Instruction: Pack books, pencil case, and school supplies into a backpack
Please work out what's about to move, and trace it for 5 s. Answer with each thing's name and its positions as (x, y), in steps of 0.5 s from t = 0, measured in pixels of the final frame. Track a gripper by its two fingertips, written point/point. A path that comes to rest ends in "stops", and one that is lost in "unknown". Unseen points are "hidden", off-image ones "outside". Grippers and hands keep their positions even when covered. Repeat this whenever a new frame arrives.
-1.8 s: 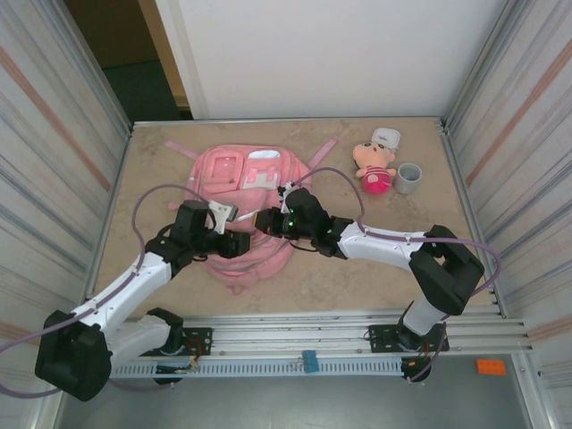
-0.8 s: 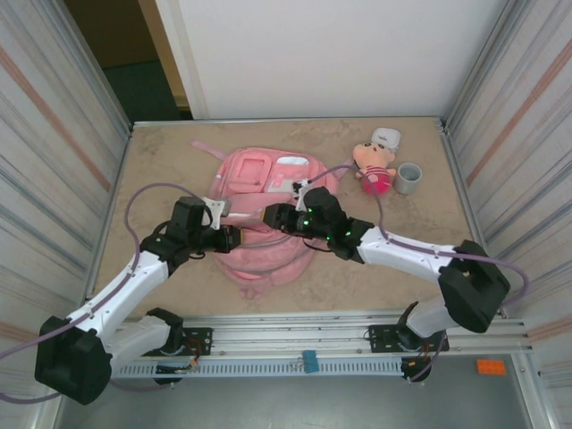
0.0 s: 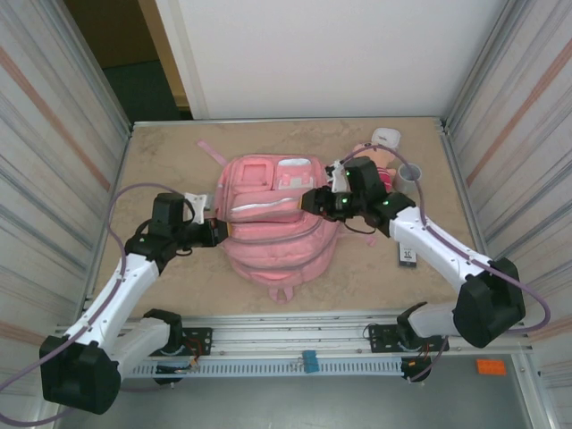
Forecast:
pink backpack: (278, 218) (277, 217) (278, 219) (279, 222) (279, 224) (279, 226) (280, 226) (263, 218) (253, 213) stops
robot's left gripper: (229, 227)/(230, 227) (236, 229)/(236, 229) (238, 231)/(239, 231) (231, 227)/(232, 227) (221, 216)/(232, 217) (219, 206)/(234, 209) (247, 226)/(261, 226) (236, 228)/(254, 224) (226, 211)/(248, 209) (251, 217)/(273, 218) (253, 216)/(275, 217)
robot's right gripper: (299, 203)/(306, 206) (283, 223)/(297, 207) (254, 234)/(259, 221) (259, 227)/(259, 226) (265, 228)/(265, 227) (263, 234)/(264, 221) (322, 220)/(339, 218) (305, 234)/(316, 236) (300, 209)/(315, 211) (404, 231)/(419, 242) (397, 238)/(410, 250)

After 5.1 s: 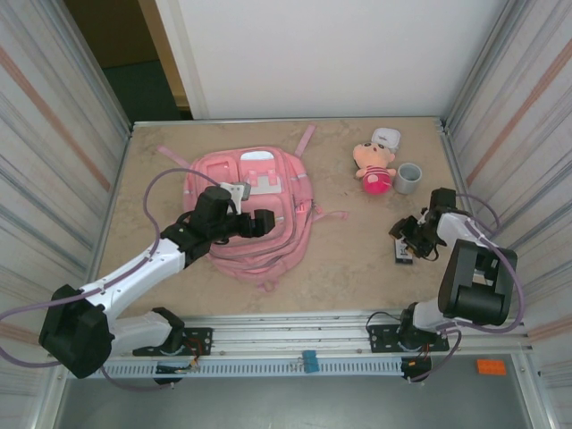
small black box with white label: (403, 250) (392, 248) (382, 246) (380, 246) (373, 248) (373, 248) (373, 248) (373, 248) (349, 226) (337, 224) (331, 223)
robot's left gripper: (253, 215)/(275, 217) (252, 215)/(275, 216) (252, 215)/(275, 216) (248, 215)/(272, 215) (242, 219)/(266, 218) (242, 220)/(266, 219) (239, 220)/(263, 219) (205, 209)/(230, 206) (216, 193)/(236, 207) (248, 227)/(255, 251) (246, 219)/(248, 223)
robot's right gripper: (394, 236)/(406, 247) (375, 230)/(391, 237) (381, 233)/(398, 241) (372, 239)/(389, 247) (373, 242)/(394, 249) (364, 245)/(385, 251) (362, 247)/(382, 253) (363, 246)/(380, 251) (341, 225)/(355, 229) (324, 227)/(338, 229) (321, 224)/(336, 225)

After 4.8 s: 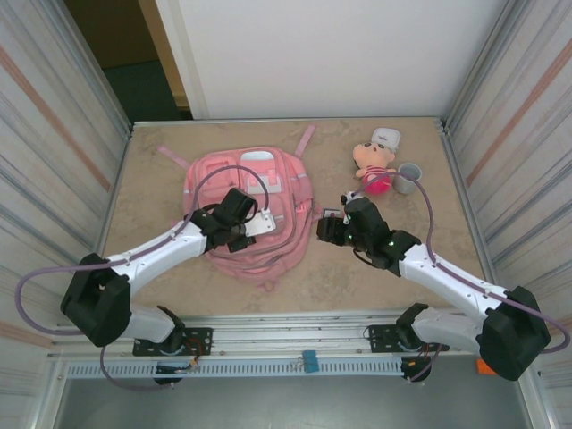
pink backpack: (251, 212) (253, 217) (254, 222) (256, 230) (256, 235) stops
small black box with white label: (331, 223) (330, 223) (330, 223) (319, 224) (285, 232) (267, 232) (266, 228) (268, 227) (269, 226) (270, 224) (267, 221)
robot's left gripper: (247, 222)/(251, 235) (245, 215)/(246, 216) (253, 219)/(254, 220) (261, 231)/(262, 232) (254, 219)/(255, 219) (260, 218)/(261, 218) (259, 215)/(260, 215) (254, 213)/(254, 213) stops
robot's right gripper: (321, 224)/(336, 225) (319, 224)/(334, 224) (323, 223)/(338, 223) (313, 227)/(328, 225) (276, 239)/(288, 225) (267, 240)/(275, 223) (268, 239)/(277, 219) (267, 239)/(281, 218) (272, 238)/(289, 220) (271, 232)/(284, 220) (265, 235)/(278, 222)

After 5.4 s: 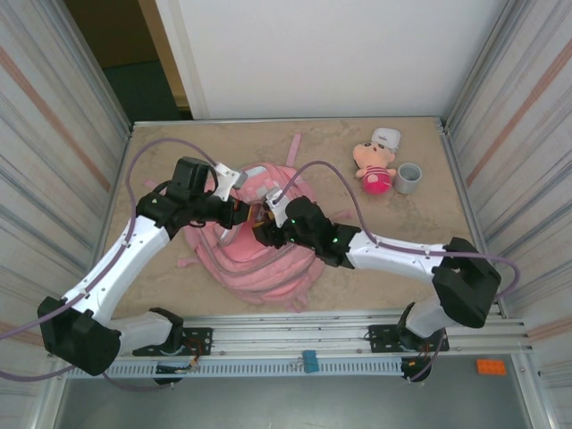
small black box with white label: (263, 217) (258, 225) (260, 232) hidden hidden hidden hidden hidden hidden hidden hidden
robot's left gripper: (251, 210)/(252, 210) (251, 211)/(251, 212) (259, 227)/(260, 228) (247, 231)/(263, 237) (219, 228)/(240, 230) (201, 224)/(225, 223) (201, 221)/(226, 227) (213, 221)/(231, 243) (230, 236)/(239, 261) (220, 242)/(228, 265) (225, 248)/(229, 262)
robot's right gripper: (254, 224)/(265, 214) (256, 237)/(271, 225) (287, 231)/(302, 222) (300, 219)/(319, 207) (280, 249)/(290, 225) (281, 252)/(284, 226) (287, 238)/(287, 237) (298, 223)/(298, 223) (301, 227)/(301, 227) (290, 250)/(290, 235) (284, 256)/(284, 235)

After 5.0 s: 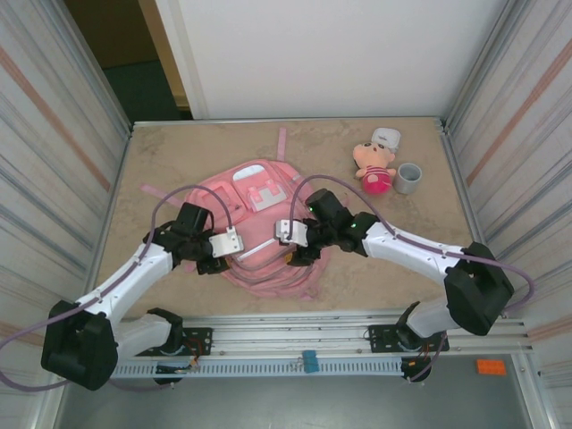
pink backpack: (257, 229) (257, 229) (259, 227) (261, 226) (267, 225) (272, 224) (278, 223) (275, 226) stops
robot's left gripper: (226, 248)/(229, 262) (230, 257)/(230, 262) (225, 248)/(231, 266) (237, 253)/(239, 258) (250, 259)/(253, 267) (239, 227)/(243, 252) (267, 241)/(266, 252) (268, 251)/(268, 252) (274, 251)/(275, 252) (278, 249)/(278, 249) (281, 247)/(281, 248)
robot's right gripper: (284, 256)/(284, 235) (276, 262)/(275, 241) (273, 247)/(273, 246) (278, 233)/(278, 232) (284, 229)/(285, 228) (299, 227)/(299, 226) (303, 225)/(303, 223) (303, 219)/(303, 211) (316, 212)/(327, 203) (292, 256)/(305, 250) (283, 249)/(298, 242)

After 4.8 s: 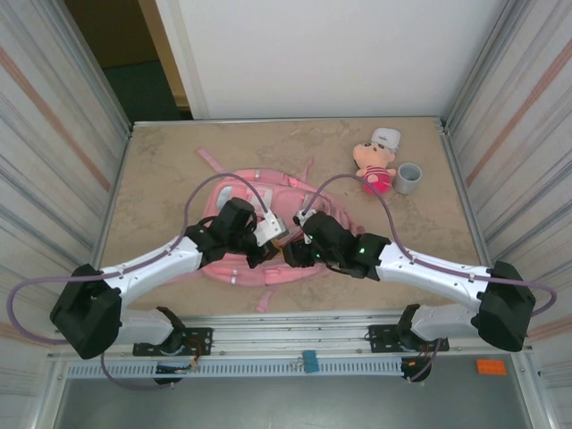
pink backpack: (275, 228) (274, 227) (273, 227) (270, 226) (264, 219) (258, 213) (257, 213) (255, 213) (247, 213) (243, 215) (242, 215)
robot's left gripper: (281, 248)/(282, 249) (280, 247)/(280, 247) (280, 245)/(281, 246) (277, 240)/(278, 241) (258, 230)/(261, 235) (227, 217)/(243, 220) (249, 245)/(259, 236) (261, 242)/(263, 240) (238, 242)/(239, 242) stops
robot's right gripper: (285, 249)/(298, 243) (288, 245)/(297, 241) (291, 244)/(292, 243) (305, 238)/(306, 237) (287, 243)/(287, 243) (280, 250)/(280, 250) (277, 253)/(277, 253) (278, 254)/(278, 254) (297, 241)/(297, 241) (270, 261)/(279, 253) (257, 262)/(266, 253)

